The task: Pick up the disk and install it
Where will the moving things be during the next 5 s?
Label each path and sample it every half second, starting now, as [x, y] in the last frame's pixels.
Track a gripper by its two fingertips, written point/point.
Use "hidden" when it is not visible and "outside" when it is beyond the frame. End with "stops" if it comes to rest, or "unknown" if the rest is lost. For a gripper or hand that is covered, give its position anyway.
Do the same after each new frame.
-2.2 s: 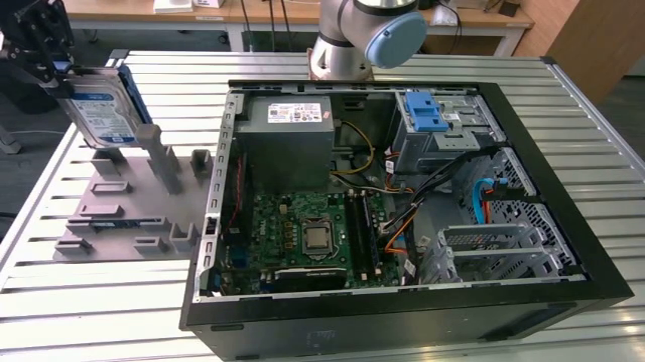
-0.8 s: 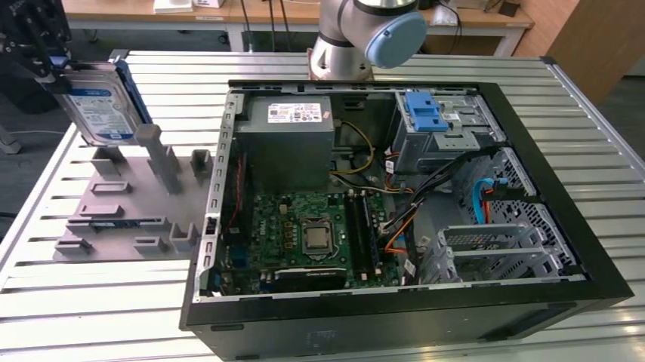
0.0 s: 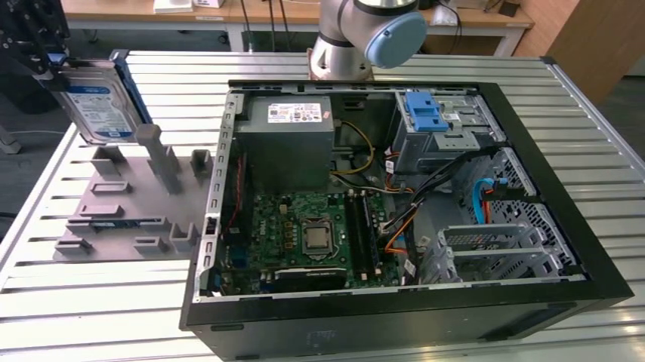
hard disk in blue caddy: [100, 100] [99, 99] [98, 97] [98, 95] [97, 94] [96, 92] [95, 91] [94, 89] [93, 87] stops
gripper: [71, 79]/[63, 91] [70, 77]/[62, 90] [69, 76]/[61, 88] [68, 74]/[59, 86] [67, 72]/[58, 84] [65, 70]/[57, 83] [64, 68]/[56, 81] [63, 67]/[55, 79] [62, 65]/[53, 77] stops

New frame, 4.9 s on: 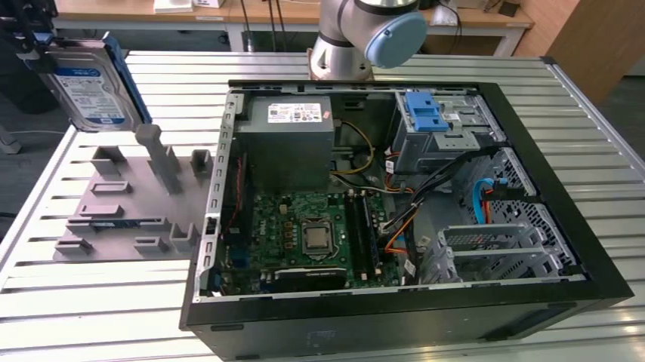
hard disk in blue caddy: [92, 84] [91, 83] [90, 82] [89, 80] [89, 79] [88, 77] [87, 76] [87, 74] [85, 72] [84, 69] [82, 67]
gripper: [60, 61]/[51, 74] [59, 60]/[50, 72] [58, 58]/[49, 70] [57, 56]/[48, 69] [56, 55]/[46, 67] [55, 53]/[45, 65] [54, 51]/[44, 64] [53, 50]/[43, 62] [51, 47]/[42, 60] [49, 44]/[39, 56] [47, 41]/[37, 53]

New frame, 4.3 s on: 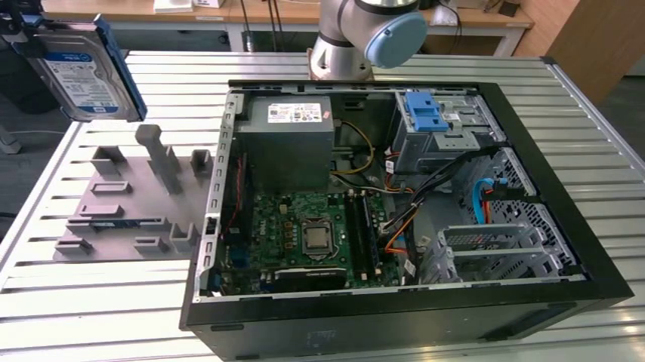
hard disk in blue caddy: [85, 70] [83, 68] [81, 66] [80, 63] [78, 61] [77, 59] [76, 56] [75, 53] [73, 51] [71, 48] [70, 44]
gripper: [50, 46]/[40, 58] [48, 42]/[38, 55] [46, 40]/[36, 52] [45, 37]/[34, 49] [43, 34]/[33, 46] [41, 31]/[31, 43] [39, 28]/[29, 41] [38, 26]/[27, 38] [36, 23]/[25, 35] [33, 19]/[22, 31] [31, 15]/[19, 27]

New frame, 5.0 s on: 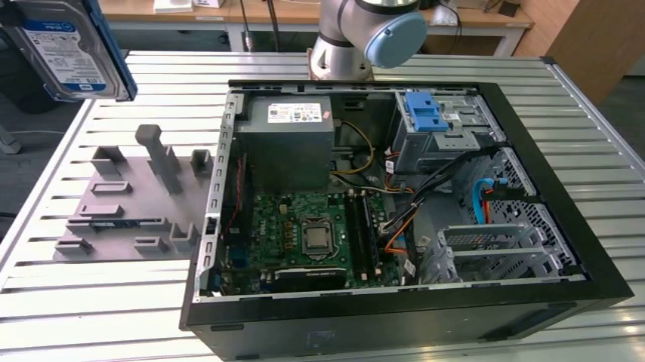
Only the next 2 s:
hard disk in blue caddy: [70, 44] [67, 40] [64, 36] [62, 32] [59, 28]
gripper: [31, 15]/[19, 27] [28, 11]/[17, 23] [25, 6]/[13, 18] [22, 1]/[10, 13] outside/[6, 7]

